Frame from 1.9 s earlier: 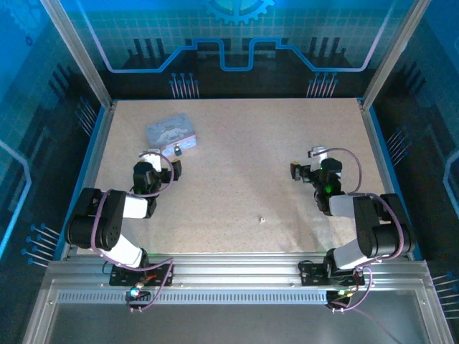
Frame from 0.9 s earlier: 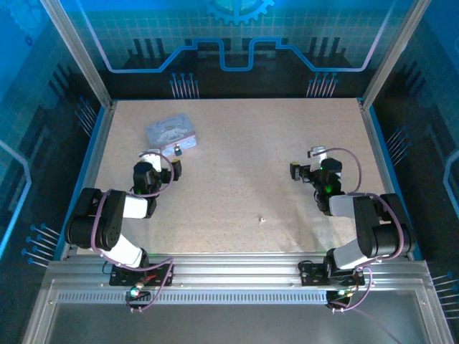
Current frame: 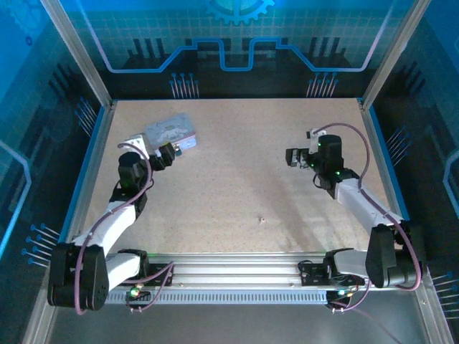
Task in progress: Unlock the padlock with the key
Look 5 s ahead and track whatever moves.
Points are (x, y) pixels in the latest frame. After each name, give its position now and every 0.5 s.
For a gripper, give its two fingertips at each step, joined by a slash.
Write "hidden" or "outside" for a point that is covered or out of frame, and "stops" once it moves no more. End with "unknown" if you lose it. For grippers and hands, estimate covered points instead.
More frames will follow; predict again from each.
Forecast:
small silver key: (261, 220) (261, 220) (261, 220) (261, 220) (261, 220) (261, 220) (261, 222) hidden (238, 184) (233, 175) (227, 164)
robot's left gripper: (143, 148)/(167, 143) (173, 170)/(191, 162) (181, 177)/(198, 168) (181, 178)/(198, 169) (181, 178)/(198, 169) (181, 178)/(198, 170) (181, 178)/(198, 170) (188, 175)/(202, 165) (206, 168)/(214, 158) (217, 173)/(221, 159) (222, 171)/(221, 158)
robot's right gripper: (291, 151)/(316, 150) (260, 190)/(280, 185) (253, 219)/(265, 211) (257, 223)/(266, 216) (257, 222)/(264, 217) (258, 222)/(262, 219) (262, 219)/(262, 219) (256, 207)/(257, 206) (243, 183)/(243, 183) (240, 161)/(240, 161) (230, 161)/(230, 161)

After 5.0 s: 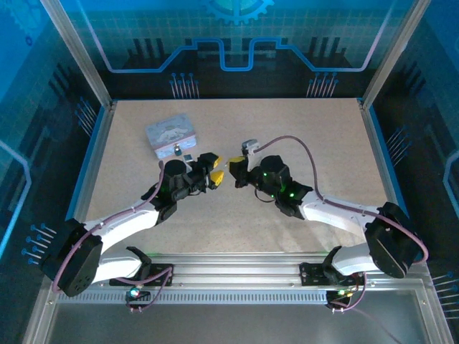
small silver key: (227, 164) (223, 168) (223, 168) (226, 165) (232, 161) (235, 166) (237, 172) (236, 172) (234, 172) (236, 174) (243, 177)
robot's left gripper: (222, 171)/(221, 158) (224, 170)/(221, 158) (222, 167)/(221, 163) (222, 166)/(222, 165) (228, 155)/(228, 155) (239, 159)/(239, 159) (239, 165)/(239, 165) (238, 165)/(238, 166) (237, 165)/(238, 165) (216, 148)/(228, 150) (184, 131)/(206, 127)
robot's right gripper: (230, 161)/(230, 160) (226, 164)/(226, 164) (225, 165)/(226, 165) (227, 167)/(229, 166) (244, 164)/(252, 159) (244, 174)/(247, 169) (237, 173)/(238, 169) (234, 174)/(234, 172) (235, 173)/(235, 173) (239, 176)/(239, 176) (247, 180)/(247, 180)

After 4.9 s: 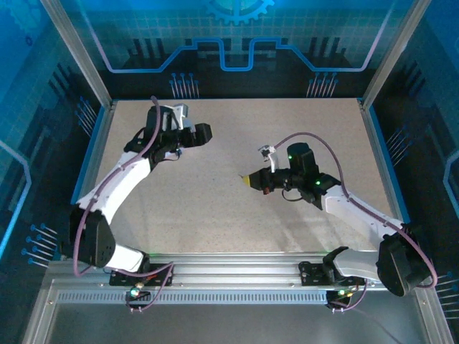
small silver key: (242, 177) (245, 179) (248, 180) (255, 179) (264, 179) (275, 178) (279, 180) (278, 182) (259, 177) (247, 169) (245, 168)
light blue tin box: (171, 135) (171, 135) (172, 135) (175, 137) (191, 143) (220, 155) (233, 163) (236, 165) stops
small blue padlock: (177, 150) (177, 150) (177, 150) (179, 152) (182, 156) hidden hidden (227, 182) (227, 182) (227, 182) hidden
robot's left gripper: (188, 135)/(209, 131) (186, 127)/(208, 124) (188, 128)/(210, 127) (189, 131)/(209, 130) (206, 145)/(225, 147) (231, 163)/(251, 167) (249, 174)/(268, 180) (232, 163)/(252, 168) (200, 176)/(222, 179) (207, 184)/(224, 185) (211, 186)/(226, 187)
robot's right gripper: (245, 179)/(245, 179) (249, 181)/(249, 181) (251, 183)/(251, 183) (257, 181)/(257, 181) (264, 182)/(265, 182) (278, 180)/(278, 180) (284, 182)/(284, 182) (281, 184)/(281, 184) (257, 180)/(258, 180) (247, 170)/(247, 170) (247, 171)/(247, 171)

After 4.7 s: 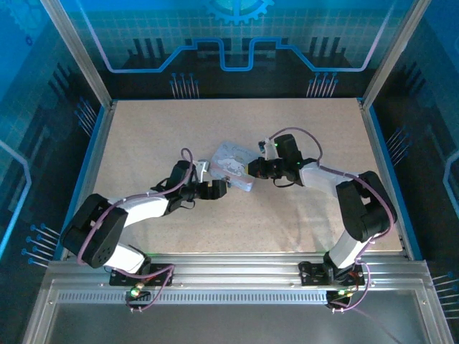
small silver key: (245, 168) (245, 168) (245, 168) (245, 168) (245, 168) (245, 168) (246, 168) (246, 168) (246, 169) (246, 169) (248, 177)
robot's left gripper: (209, 186)/(225, 187) (214, 184)/(228, 187) (219, 181)/(233, 186) (223, 182)/(233, 185) (228, 184)/(236, 186) (230, 185)/(237, 187) (230, 185)/(236, 186) stops

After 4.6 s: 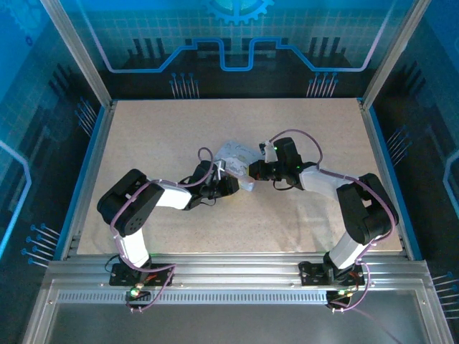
small silver key: (246, 169) (248, 179) (251, 190) (250, 195) (247, 190) (245, 186) (244, 185) stops
robot's right gripper: (248, 171)/(248, 172) (249, 173)/(249, 173) (255, 184)/(255, 184) (252, 197)/(252, 197) (249, 194)/(250, 194) (247, 189)/(247, 189) (246, 188)/(247, 187) (247, 187)/(247, 186) stops

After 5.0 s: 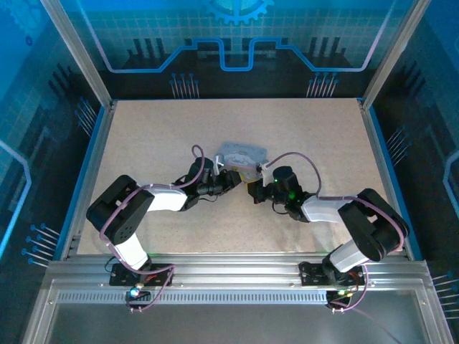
small silver key: (243, 181) (242, 180) (241, 179) (240, 178) (240, 177) (238, 177) (238, 177) (238, 179) (238, 183) (236, 185) (235, 185)
light blue tin box: (242, 163) (240, 162) (238, 161) (237, 160) (235, 158) (234, 158) (234, 157) (234, 157) (233, 159) stops
small blue padlock: (239, 175) (238, 174) (236, 173) (235, 172) (234, 171) (233, 171) (234, 171) (233, 173) (233, 177) (231, 180) (230, 181)
robot's left gripper: (239, 181)/(242, 179) (239, 181)/(242, 179) (238, 181)/(241, 179) (237, 180)/(240, 178) (236, 178)/(239, 176) (236, 178)/(239, 176) (236, 178)/(239, 175) (236, 181)/(241, 177) (232, 187)/(240, 181) (227, 192)/(234, 185) (229, 191)/(233, 184)
robot's right gripper: (247, 184)/(247, 184) (246, 183)/(246, 183) (245, 183)/(245, 183) (243, 181)/(243, 181) (242, 179)/(243, 179) (240, 178)/(240, 178) (240, 177)/(240, 177) (240, 180)/(241, 180) (240, 185)/(240, 184) (237, 186)/(238, 186) (235, 187)/(235, 187)

